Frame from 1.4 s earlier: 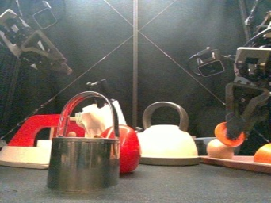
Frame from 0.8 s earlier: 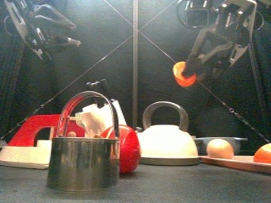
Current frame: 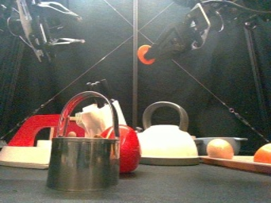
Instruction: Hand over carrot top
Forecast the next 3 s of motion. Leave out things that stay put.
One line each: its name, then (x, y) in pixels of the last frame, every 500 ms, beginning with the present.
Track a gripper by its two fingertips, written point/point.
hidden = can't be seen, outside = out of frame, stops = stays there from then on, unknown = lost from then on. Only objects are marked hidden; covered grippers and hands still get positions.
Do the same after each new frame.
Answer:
orange toy carrot top: (147, 55) (141, 53) (136, 50) (134, 51) (132, 51) (132, 52) (133, 54)
left gripper: (81, 18)/(84, 41) (103, 25)/(103, 50) (124, 31)/(123, 59) (133, 35)/(131, 65) (138, 38)/(136, 69) (139, 40)/(138, 70) (140, 41)/(137, 70)
right gripper: (145, 57)/(150, 56) (139, 55)/(145, 54) (134, 53)/(139, 52) (132, 53)/(137, 52) (130, 54)/(136, 52) (130, 56)/(136, 54) (130, 57)/(136, 55)

